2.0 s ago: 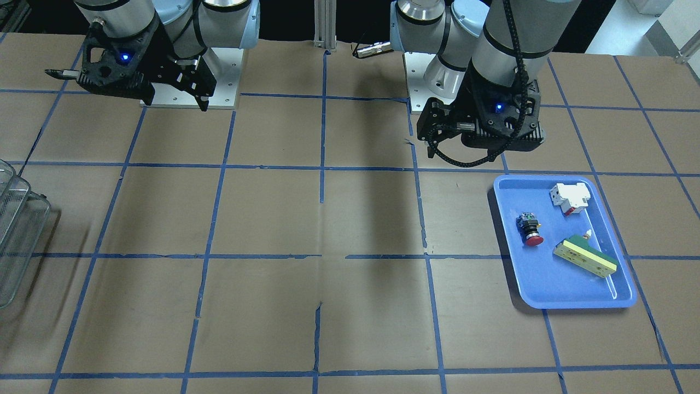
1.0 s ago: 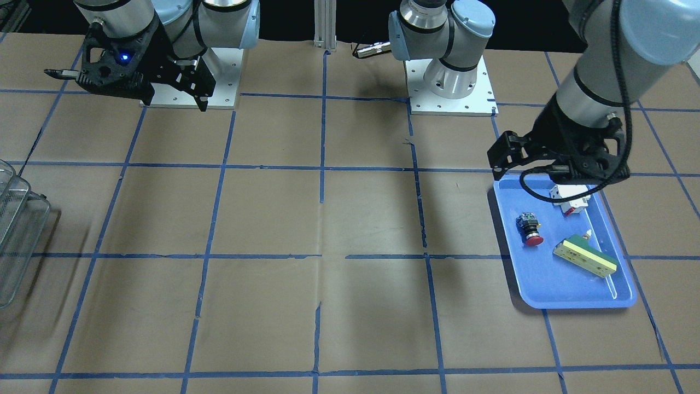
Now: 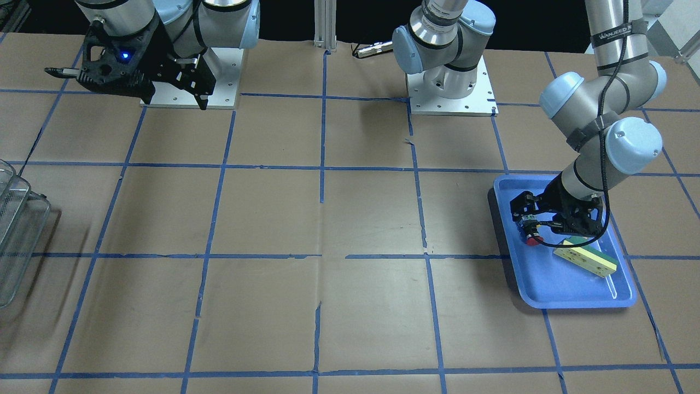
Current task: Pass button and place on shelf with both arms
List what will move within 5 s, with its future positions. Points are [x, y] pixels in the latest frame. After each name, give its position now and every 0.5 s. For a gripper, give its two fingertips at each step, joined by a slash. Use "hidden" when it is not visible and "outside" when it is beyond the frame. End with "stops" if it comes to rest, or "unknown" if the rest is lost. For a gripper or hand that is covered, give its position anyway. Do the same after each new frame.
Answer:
red push button: [530, 229] [530, 229] [530, 229] [530, 230] [509, 230] [464, 218] [376, 185] [305, 153] [258, 122] [247, 119] [237, 116]
robot's left gripper: [552, 223]/[515, 219] [542, 222]/[509, 219] [541, 217]/[513, 215] [533, 218]/[519, 216] [537, 229]/[522, 221] [486, 225]/[475, 209] [396, 205]/[391, 187] [316, 165]/[318, 146] [278, 142]/[283, 125] [263, 138]/[268, 120] [255, 141]/[260, 123]
robot's right gripper: [202, 108]/[151, 102] [203, 108]/[152, 102] [203, 107]/[153, 102] [203, 107]/[153, 102] [206, 103]/[154, 103] [201, 102]/[149, 116] [183, 102]/[140, 136] [199, 101]/[166, 143] [212, 106]/[189, 150] [214, 100]/[197, 144] [223, 81]/[208, 126]

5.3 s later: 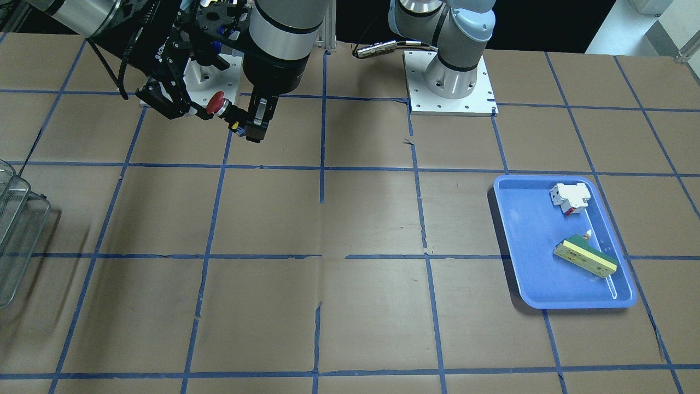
robot's left gripper: [253, 140]/[259, 122] [254, 129]/[260, 111] [256, 125]/[261, 108] [256, 129]/[261, 112] [256, 128]/[261, 111] [256, 131]/[261, 113] [255, 129]/[260, 111] [255, 127]/[260, 110] [255, 128]/[259, 111] [255, 131]/[260, 113] [258, 134]/[265, 94]
robot's right gripper: [227, 72]/[212, 117] [226, 76]/[212, 120] [225, 78]/[209, 122] [225, 78]/[209, 121] [228, 79]/[212, 122] [231, 79]/[215, 122] [233, 80]/[218, 125] [234, 80]/[219, 123] [235, 91]/[227, 116] [233, 95]/[227, 113] [229, 98]/[223, 116]

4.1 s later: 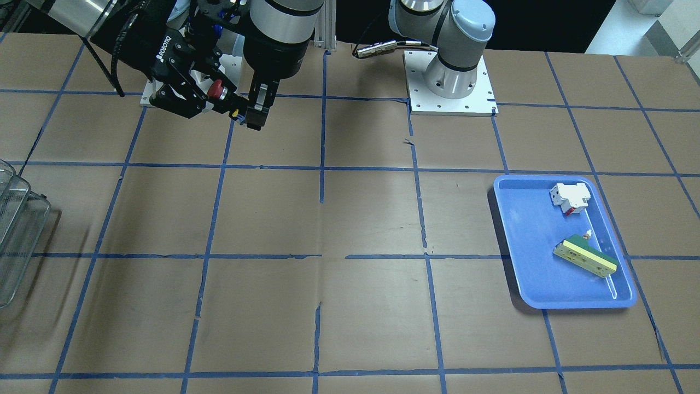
robot's left gripper: [254, 128]/[259, 111] [255, 132]/[260, 112] [262, 135]/[269, 93] [341, 171]/[321, 127] [433, 201]/[392, 167] [484, 185]/[429, 174] [496, 173]/[441, 174] stops
robot's right gripper: [235, 94]/[228, 114] [233, 95]/[227, 113] [226, 100]/[219, 118] [141, 128]/[128, 145] [7, 180]/outside outside outside outside outside outside [51, 143]/outside

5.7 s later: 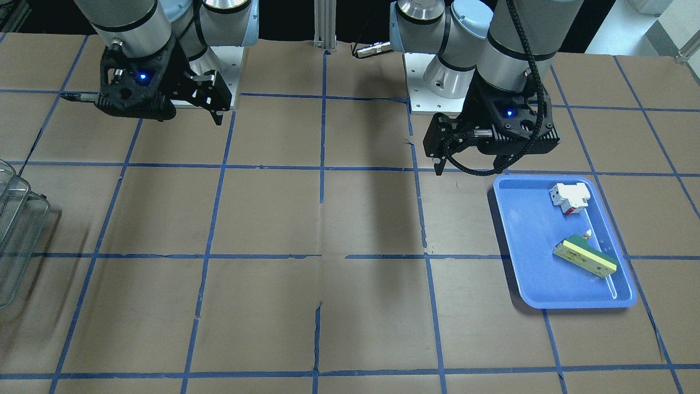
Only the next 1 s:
robot's right gripper: [216, 122]/[163, 118] [215, 112]/[165, 106] [210, 108]/[160, 102]

